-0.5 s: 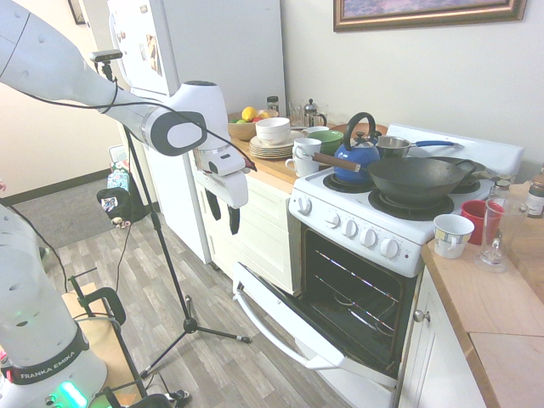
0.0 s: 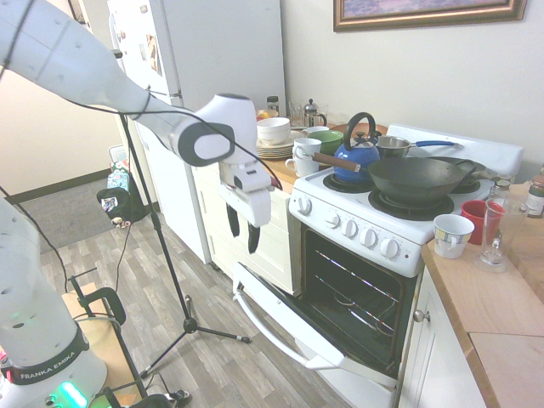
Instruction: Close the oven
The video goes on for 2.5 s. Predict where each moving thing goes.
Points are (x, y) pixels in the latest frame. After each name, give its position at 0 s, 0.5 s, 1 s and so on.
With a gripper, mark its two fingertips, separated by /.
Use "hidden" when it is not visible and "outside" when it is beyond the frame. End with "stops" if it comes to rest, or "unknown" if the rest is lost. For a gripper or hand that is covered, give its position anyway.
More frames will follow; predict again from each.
white oven door: (309, 328) (309, 328) (309, 328) (309, 328) (309, 328) (331, 318)
gripper: (253, 251)/(238, 236) (262, 319)/(246, 300) (267, 346)/(250, 327) (258, 330)/(241, 312) (269, 326)/(253, 310) (289, 298)/(274, 284)

